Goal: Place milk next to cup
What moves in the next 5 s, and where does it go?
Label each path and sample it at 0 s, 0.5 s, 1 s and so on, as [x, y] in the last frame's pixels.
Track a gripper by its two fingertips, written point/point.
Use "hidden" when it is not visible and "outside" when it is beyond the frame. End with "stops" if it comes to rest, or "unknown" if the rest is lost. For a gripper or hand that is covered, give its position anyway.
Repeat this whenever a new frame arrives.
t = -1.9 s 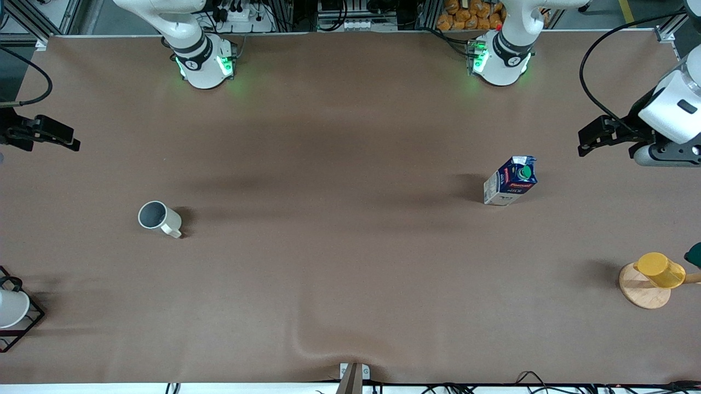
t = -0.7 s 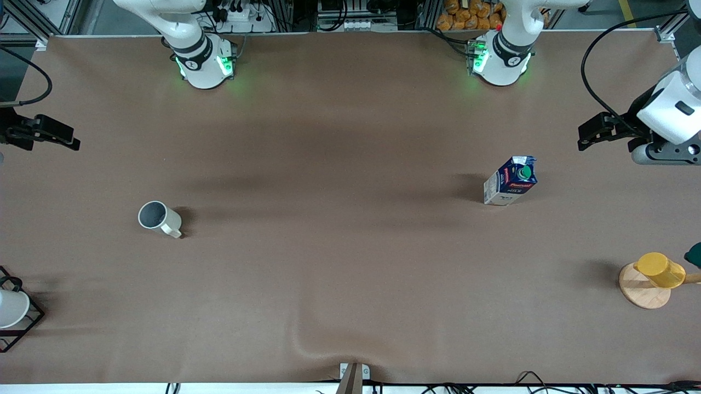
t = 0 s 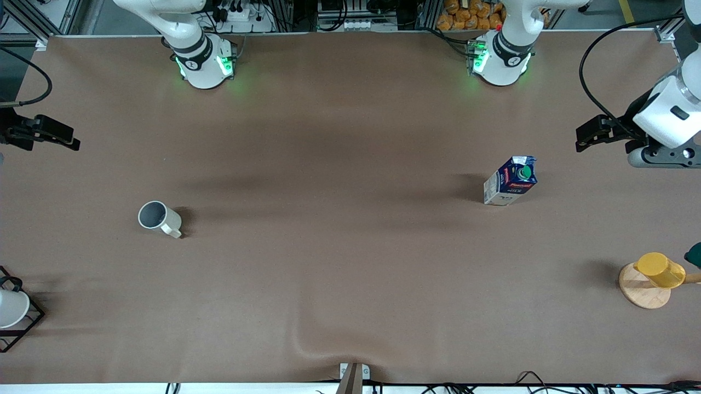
grey mug: [160, 219] [160, 219] [160, 219] [160, 219] [160, 219] [160, 219] [160, 219] [159, 221] [154, 225] [159, 222] [184, 222]
robot's left gripper: [579, 148]/[625, 149] [574, 154]/[618, 154] [559, 171]/[598, 169] [535, 171]/[569, 169] [519, 173]/[552, 172] [518, 173]/[551, 173] [509, 171]/[542, 171] [504, 176]/[535, 176] [504, 177]/[527, 177] [511, 177]/[526, 177] [518, 179]/[533, 179]
robot's right gripper: [34, 146]/[77, 146] [34, 147]/[77, 148] [41, 162]/[79, 165] [71, 191]/[104, 194] [88, 216]/[120, 214] [105, 223]/[135, 220] [118, 221]/[147, 218] [131, 223]/[144, 222] [135, 223]/[137, 223] [136, 219]/[138, 219] [153, 220]/[154, 220]

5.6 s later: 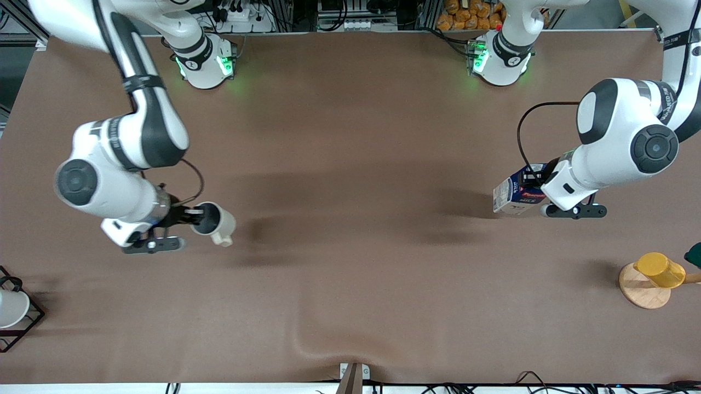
grey mug: [214, 222] [275, 235] [318, 238] [336, 226] [350, 218] [349, 222] stops
blue and white milk carton: [520, 189] [520, 189] [520, 190] [521, 190] [521, 191] [521, 191] [521, 193] [501, 186] [456, 168] [418, 161] [389, 169]
robot's left gripper: [523, 184]/[539, 184] [523, 184]/[539, 184] [523, 185]/[539, 184] [524, 185]/[540, 185] [524, 186]/[540, 185] [525, 187]/[541, 186] [525, 187]/[541, 187] [507, 186]/[523, 184] [453, 160]/[470, 158] [404, 146]/[420, 144] [355, 150]/[370, 147]
robot's right gripper: [193, 222]/[195, 221] [260, 235]/[262, 235] [314, 248]/[315, 247] [342, 225]/[343, 224] [330, 221]/[339, 218] [317, 220]/[345, 209] [256, 224]/[291, 216] [175, 237]/[210, 236] [95, 190]/[133, 186] [51, 143]/[91, 142] [43, 136]/[86, 134]

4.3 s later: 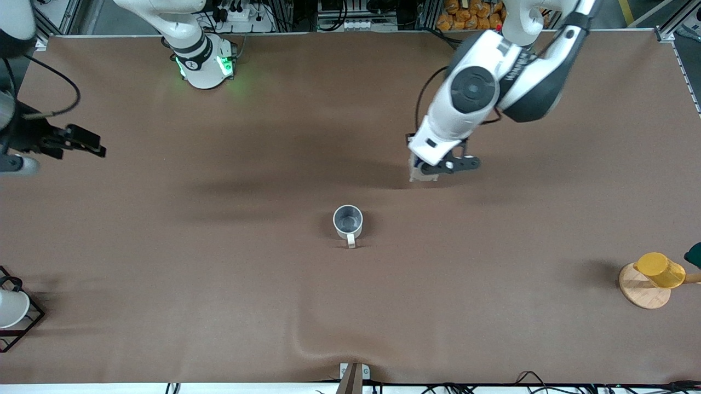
blue and white milk carton: [427, 159] [398, 167] [369, 175] [358, 178] [353, 181] stops
robot's left gripper: [421, 149]/[437, 147] [363, 147]/[378, 144] [355, 164]/[370, 162] [346, 168]/[360, 167] [343, 172]/[357, 171] [342, 172]/[357, 170] [343, 173]/[358, 172] [344, 176]/[363, 174] [337, 177]/[369, 174] [355, 167]/[390, 161] [438, 181]/[475, 173]
robot's right gripper: [64, 156]/[104, 154] [41, 136]/[85, 134] [37, 136]/[81, 134] [41, 139]/[85, 137] [42, 140]/[87, 138] [43, 140]/[87, 138] [45, 141]/[88, 138] [45, 141]/[89, 139] [46, 141]/[90, 139] [45, 144]/[89, 141] [39, 144]/[83, 142]

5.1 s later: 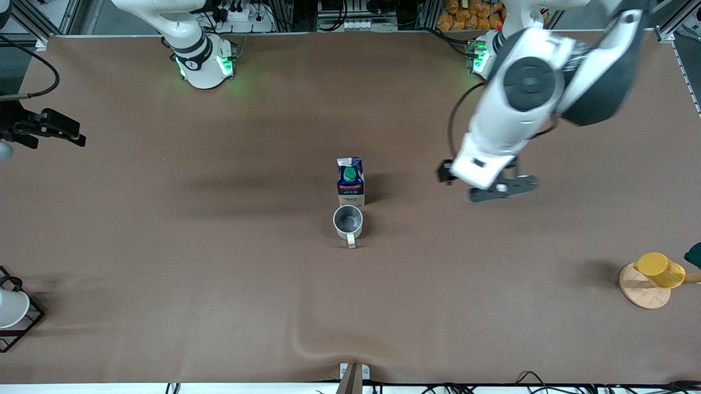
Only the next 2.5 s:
robot's left gripper: [448, 182]/[486, 173] [512, 185]/[551, 173] [541, 185]/[580, 172] [570, 180]/[612, 173] [568, 167]/[612, 162] [570, 153]/[616, 150]

